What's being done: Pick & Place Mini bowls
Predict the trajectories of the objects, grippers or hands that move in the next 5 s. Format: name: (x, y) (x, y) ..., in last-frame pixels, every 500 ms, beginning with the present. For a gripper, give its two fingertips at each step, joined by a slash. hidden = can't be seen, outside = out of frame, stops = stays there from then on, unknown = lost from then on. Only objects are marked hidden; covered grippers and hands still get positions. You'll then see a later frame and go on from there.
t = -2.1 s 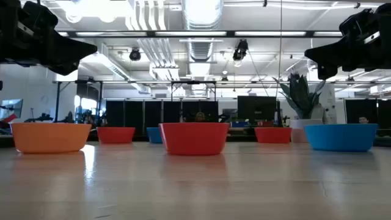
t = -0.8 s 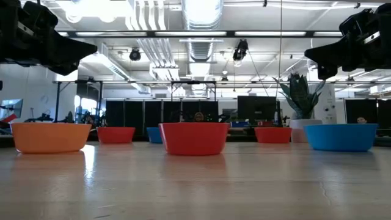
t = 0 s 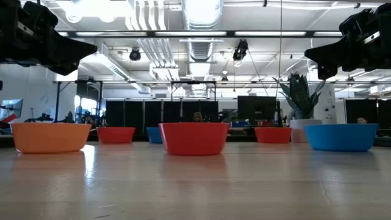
robot's right gripper: (306, 53)/(306, 53) (306, 53)/(305, 53) (306, 53)/(305, 53) (306, 48)/(306, 48) (315, 10)/(315, 10) (313, 16)/(313, 16) (314, 30)/(314, 31) (306, 54)/(306, 54) (317, 70)/(317, 70) (321, 73)/(321, 74) (323, 88)/(327, 90)

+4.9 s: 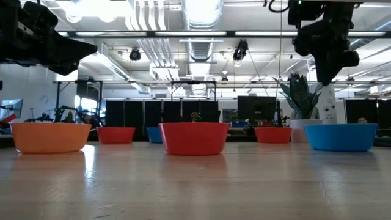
blue mini bowl: (340, 137) (340, 137) (340, 137) (339, 134) (337, 131) (336, 129) (337, 132) (335, 137) (335, 137) (325, 137) (305, 117)
robot's right gripper: (321, 83)/(325, 86) (325, 98)/(329, 99) (328, 114)/(331, 114) (325, 120)/(327, 120) (325, 125)/(327, 125) (329, 128)/(330, 128) (330, 128)/(331, 128) (329, 124)/(330, 124) (326, 127)/(327, 127) (322, 133)/(323, 133) (308, 114)/(308, 114)

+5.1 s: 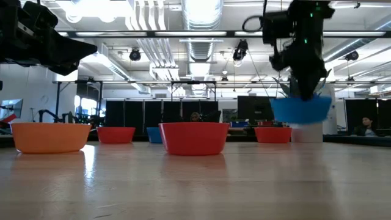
blue mini bowl: (301, 110) (293, 38) (305, 1) hidden hidden hidden hidden hidden hidden hidden hidden
robot's right gripper: (305, 102)/(305, 102) (298, 44)/(298, 44) outside outside outside outside outside outside outside outside outside

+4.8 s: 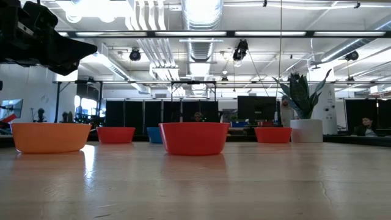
orange mini bowl: (51, 137) (51, 137) (51, 137) (51, 137) (51, 137) (51, 137) (51, 137) (48, 130) (50, 137) (51, 137) (57, 136)
robot's left gripper: (93, 52)/(93, 52) (93, 48)/(93, 48) (102, 33)/(102, 33) (104, 46)/(104, 46) (96, 65)/(96, 65) (93, 87)/(96, 86) (90, 110)/(93, 109) (82, 125)/(85, 125) (76, 124)/(78, 124) (78, 125)/(80, 126) (68, 134)/(69, 135)

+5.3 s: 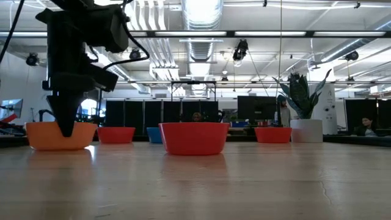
orange mini bowl: (61, 136) (97, 94) (131, 46) (148, 20) (150, 5) (161, 1) hidden hidden hidden hidden hidden
robot's left gripper: (69, 132)/(69, 133) (100, 86)/(100, 86) (128, 34)/(128, 34) outside outside outside outside outside outside outside outside

